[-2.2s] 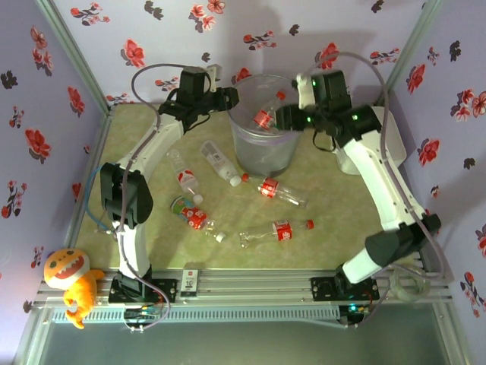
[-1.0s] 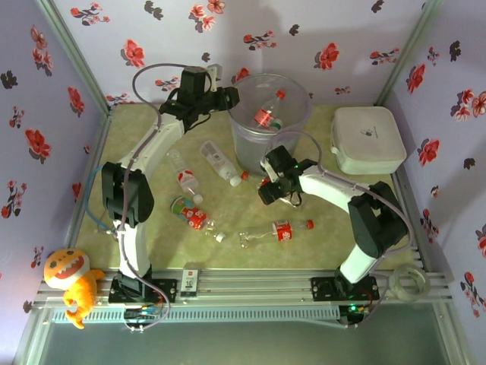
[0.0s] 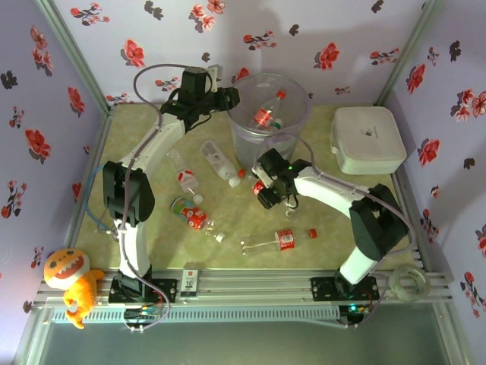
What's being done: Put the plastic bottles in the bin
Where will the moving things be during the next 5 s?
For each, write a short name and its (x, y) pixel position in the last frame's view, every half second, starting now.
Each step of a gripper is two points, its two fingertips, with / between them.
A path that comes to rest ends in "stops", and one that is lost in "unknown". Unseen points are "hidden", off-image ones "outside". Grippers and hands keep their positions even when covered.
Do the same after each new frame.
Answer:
clear cola bottle with red cap: (268, 194) (264, 178) (270, 132) (271, 89) (265, 95) (258, 102) (254, 106) stops
clear cola bottle with red cap: (278, 241) (277, 236) (274, 230) (275, 229) (276, 232) (276, 235) (275, 233) stops
right gripper: (266, 208)/(277, 191) (263, 193)/(275, 176) (268, 152)/(281, 135) (263, 106)/(273, 93) (256, 108)/(265, 96) (248, 110)/(257, 98) (248, 111)/(254, 99) (249, 112)/(252, 98) (251, 118)/(253, 104) (273, 128)/(274, 113) (283, 181)/(287, 165)

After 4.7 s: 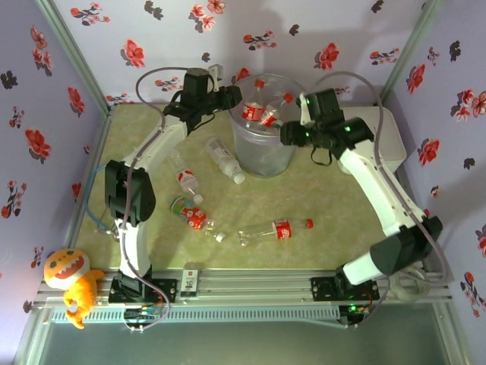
clear cola bottle with red cap: (275, 231) (275, 231) (278, 234) (281, 237) (290, 242) (300, 246) (302, 234) (321, 174) (316, 105) (282, 78) (264, 94)
right gripper: (283, 143)/(283, 127) (284, 206)/(289, 191) (281, 213)/(295, 211) (277, 221)/(301, 230) (280, 230)/(310, 239) (285, 240)/(319, 245) (290, 228)/(314, 233) (309, 171)/(328, 169) (302, 107)/(319, 100) (270, 80)/(284, 72) (251, 98)/(264, 89)

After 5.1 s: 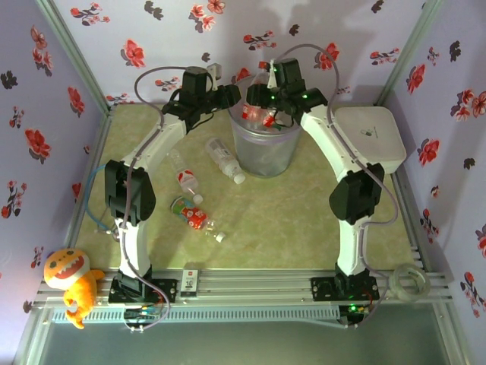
clear cola bottle with red cap: (260, 97) (260, 105) (264, 112) (271, 119) stops
clear cola bottle with red cap: hidden hidden hidden hidden hidden (137, 176) (137, 176) (137, 176) (137, 176) (138, 174) (156, 136)
left gripper: (238, 89)/(240, 99) (238, 89)/(240, 99) (238, 88)/(240, 98) (238, 88)/(240, 98) (237, 84)/(240, 94) (237, 72)/(239, 84) (153, 98)/(156, 109) (134, 151)/(155, 140) (129, 164)/(151, 154) (126, 169)/(147, 160) (139, 128)/(156, 120)
right gripper: (248, 101)/(260, 92) (247, 109)/(257, 100) (248, 113)/(251, 100) (254, 102)/(257, 87) (251, 109)/(253, 95) (258, 100)/(260, 83) (284, 108)/(288, 92) (299, 119)/(305, 103) (299, 119)/(305, 103) (295, 120)/(301, 104) (256, 126)/(258, 111)

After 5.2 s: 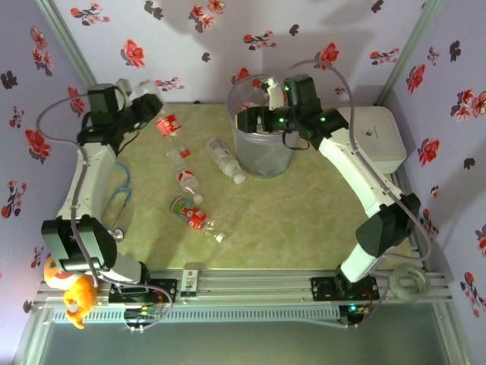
clear cola bottle with red cap: (165, 119) (208, 97) (230, 89) (252, 80) (275, 72) (257, 99) (252, 108) (247, 111) stops
left gripper: (146, 109)/(160, 101) (189, 99)/(201, 81) (195, 103)/(208, 84) (198, 109)/(213, 88) (202, 114)/(218, 93) (216, 112)/(229, 99) (219, 110)/(230, 98) (219, 109)/(229, 97) (221, 108)/(231, 96) (218, 109)/(228, 97) (182, 130)/(196, 115)
right gripper: (238, 129)/(238, 114) (218, 129)/(226, 113) (230, 116)/(241, 102) (247, 102)/(259, 90) (263, 87)/(277, 78) (249, 112)/(260, 101) (250, 112)/(253, 98) (245, 111)/(246, 97) (251, 109)/(252, 95) (258, 109)/(259, 94) (271, 114)/(273, 99)

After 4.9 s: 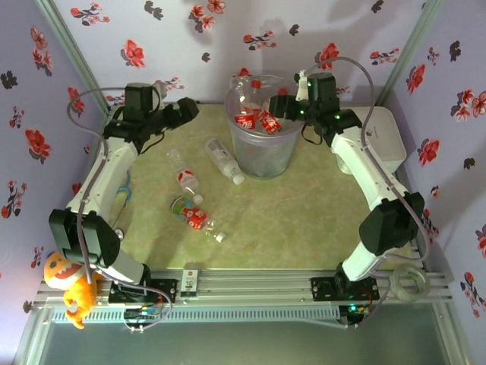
white-capped bottle with red and white label: (185, 176) (185, 176) (184, 176) (183, 175) (187, 154) (191, 134) (199, 115) (224, 106) (250, 97) (268, 93) (263, 108)
left gripper: (184, 124)/(197, 109) (170, 164)/(190, 150) (163, 181)/(193, 162) (166, 178)/(189, 163) (171, 159)/(191, 142) (176, 139)/(193, 122) (183, 123)/(197, 105) (196, 118)/(209, 102) (209, 114)/(220, 100) (219, 111)/(229, 98) (220, 113)/(230, 100)
right gripper: (270, 114)/(272, 99) (277, 117)/(279, 101) (279, 121)/(280, 104) (278, 124)/(279, 107) (248, 129)/(253, 113) (218, 135)/(227, 119) (198, 137)/(211, 122) (221, 127)/(233, 115) (243, 117)/(255, 107) (261, 110)/(271, 100) (257, 110)/(262, 97)

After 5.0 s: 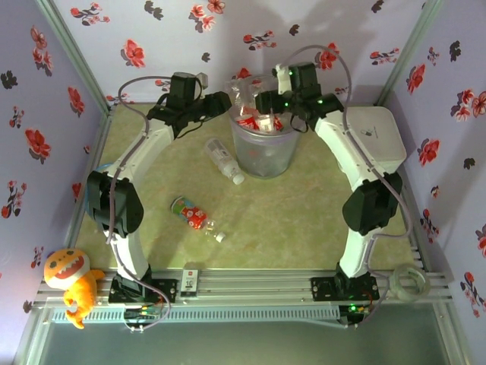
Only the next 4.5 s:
white-capped bottle with red and white label: (263, 108) (266, 116) stops
bottle with colourful flower label: (197, 218) (197, 218) (197, 218) (197, 218) (197, 218) (197, 218) (197, 218) (196, 208) (193, 147) (207, 109)
left gripper: (220, 113)/(230, 100) (221, 112)/(231, 100) (222, 110)/(232, 97) (198, 124)/(210, 109) (182, 176)/(203, 158) (173, 218)/(203, 192) (178, 226)/(205, 200) (182, 213)/(202, 192) (179, 145)/(196, 131) (192, 111)/(209, 95)
right gripper: (257, 110)/(262, 97) (257, 111)/(257, 97) (257, 103)/(257, 88) (267, 105)/(267, 89) (270, 114)/(270, 97) (271, 120)/(271, 103) (273, 121)/(273, 104) (271, 121)/(271, 105) (253, 130)/(252, 114) (215, 136)/(226, 119)

